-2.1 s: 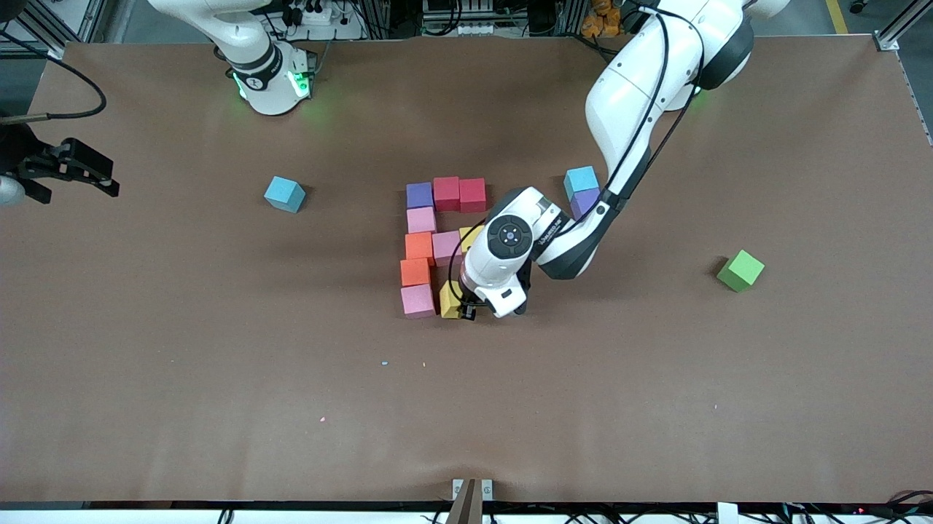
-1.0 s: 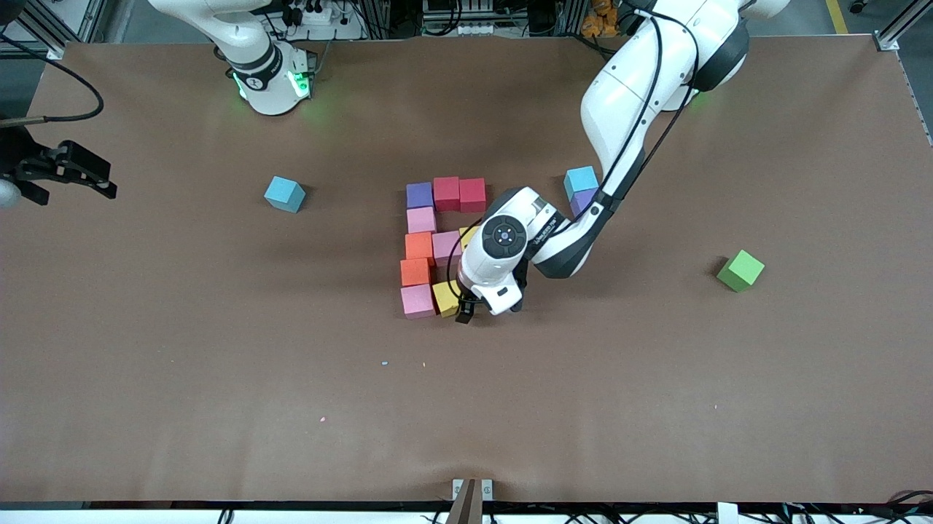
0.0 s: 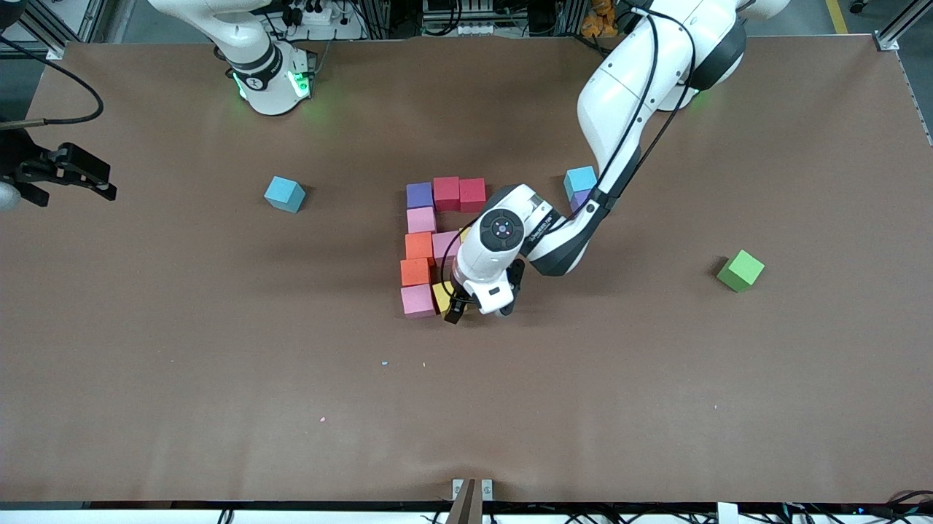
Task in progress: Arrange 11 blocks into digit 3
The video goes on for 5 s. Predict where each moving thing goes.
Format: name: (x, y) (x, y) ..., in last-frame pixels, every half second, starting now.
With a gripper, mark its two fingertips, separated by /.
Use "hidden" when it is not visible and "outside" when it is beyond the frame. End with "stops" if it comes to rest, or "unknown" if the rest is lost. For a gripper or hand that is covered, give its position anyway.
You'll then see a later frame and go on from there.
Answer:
robot's left gripper: (451, 315)/(462, 280) (447, 311)/(461, 278) (447, 310)/(462, 277) (451, 316)/(460, 282) (450, 318)/(456, 283) (450, 318)/(452, 282) (449, 316)/(449, 279) (451, 315)/(446, 279) (449, 320)/(441, 283) stops

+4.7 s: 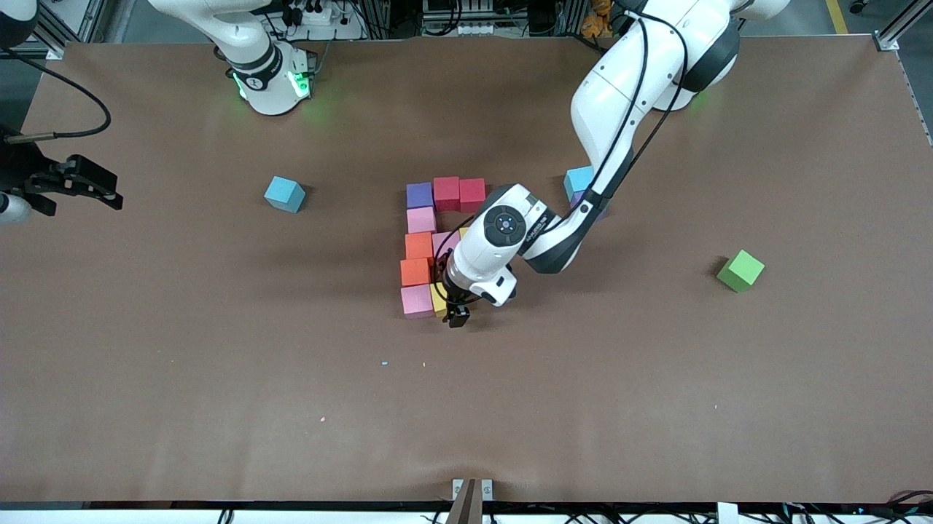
robot's left gripper: (447, 320)/(439, 284) (442, 316)/(435, 279) (442, 316)/(435, 279) (444, 310)/(437, 273) (449, 293)/(446, 253) (486, 262)/(502, 222) (525, 198)/(564, 177) (559, 160)/(602, 156) (577, 181)/(616, 176) (576, 203)/(612, 199) (569, 210)/(603, 206)
robot's right gripper: (58, 210)/(119, 204) (62, 212)/(123, 206) (67, 214)/(127, 208) (67, 214)/(127, 208) (68, 214)/(128, 208) (69, 214)/(128, 208) (72, 217)/(132, 211) (76, 220)/(135, 213) (72, 218)/(131, 212) stops

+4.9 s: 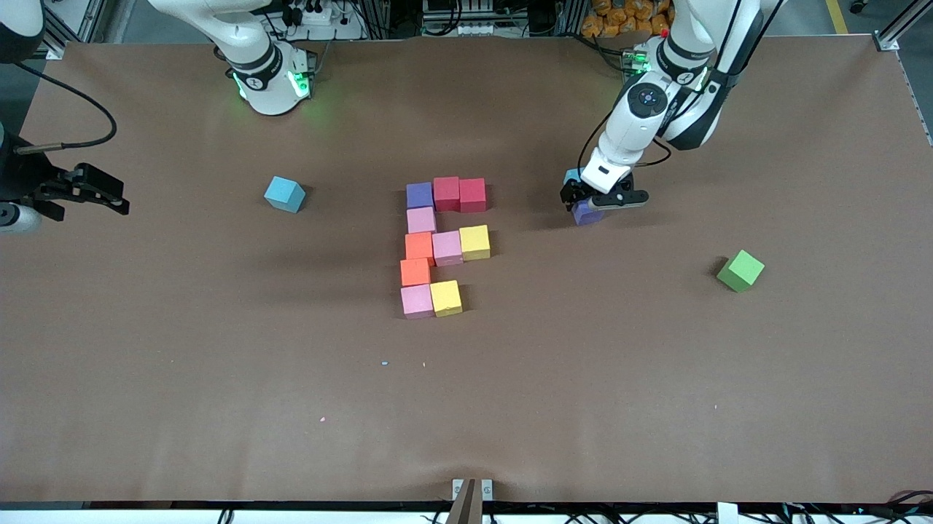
purple block: (588, 208) (583, 212) (572, 226) (547, 250) (515, 269) (500, 284) (490, 290) (486, 293) (485, 298) stops
robot's left gripper: (569, 210)/(603, 206) (573, 214)/(594, 210) (566, 232)/(584, 222) (544, 262)/(554, 244) (512, 283)/(515, 262) (503, 300)/(501, 278) (493, 304)/(491, 281) (494, 307)/(491, 285) (488, 311)/(485, 289) stops
robot's right gripper: (66, 215)/(126, 209) (66, 215)/(126, 209) (69, 217)/(128, 211) (71, 216)/(130, 210) (74, 217)/(133, 211) (76, 218)/(134, 212) (61, 217)/(120, 213) (56, 212)/(115, 208) (51, 212)/(110, 208) stops

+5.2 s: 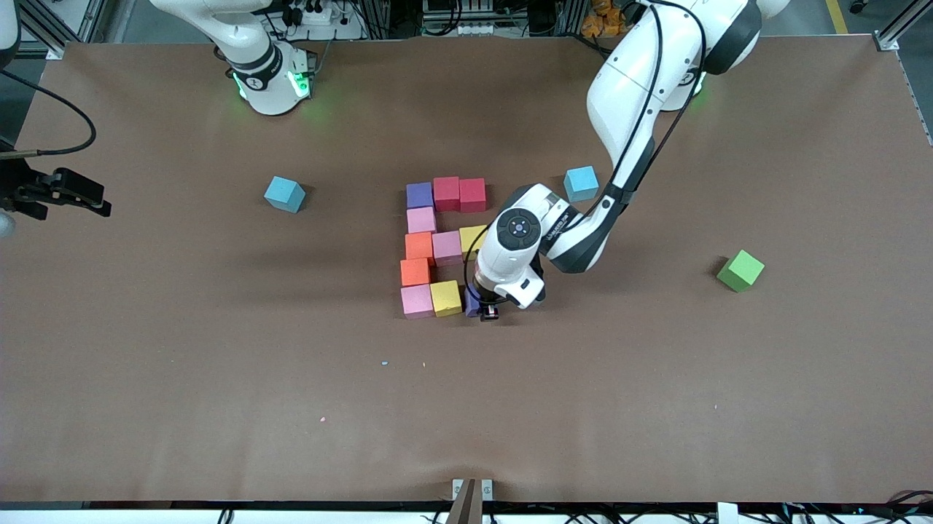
robot's right gripper: (49, 214)/(108, 211) (49, 214)/(107, 211) (49, 215)/(108, 211) (53, 214)/(112, 211) (54, 214)/(112, 210) (56, 215)/(114, 211) (57, 221)/(115, 217) (62, 222)/(120, 218) (61, 223)/(119, 219) (60, 225)/(118, 220) (100, 220)/(154, 214)

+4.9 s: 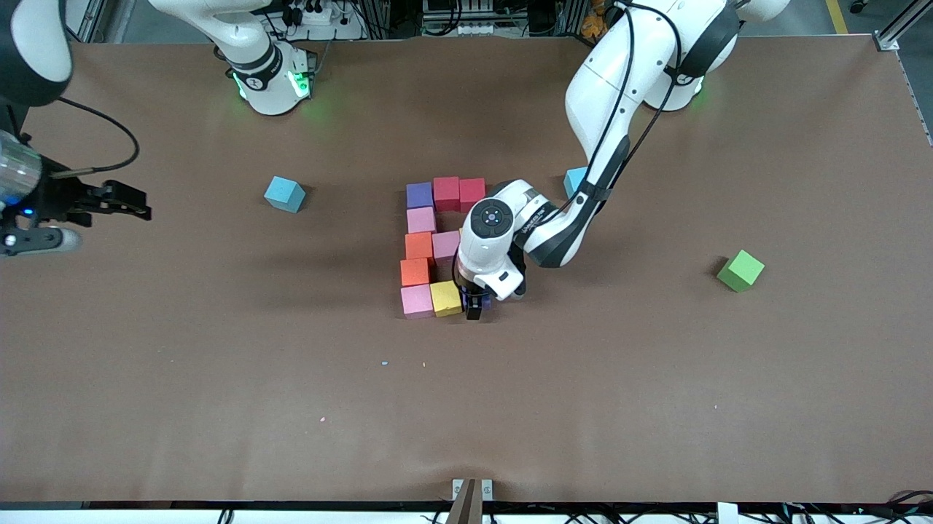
robot's left gripper: (471, 313)/(469, 278) (471, 314)/(470, 280) (468, 316)/(467, 281) (466, 314)/(465, 278) (462, 307)/(460, 270) (489, 304)/(494, 264) (549, 316)/(568, 277) (628, 328)/(666, 300) (724, 313)/(778, 299) (777, 268)/(834, 255) (766, 256)/(825, 247)
robot's right gripper: (94, 221)/(149, 214) (104, 220)/(158, 213) (117, 223)/(171, 214) (119, 226)/(173, 216) (126, 230)/(181, 219) (131, 240)/(188, 227) (124, 248)/(184, 234) (128, 239)/(186, 225) (128, 238)/(186, 228) (127, 237)/(184, 230) (121, 230)/(178, 224)

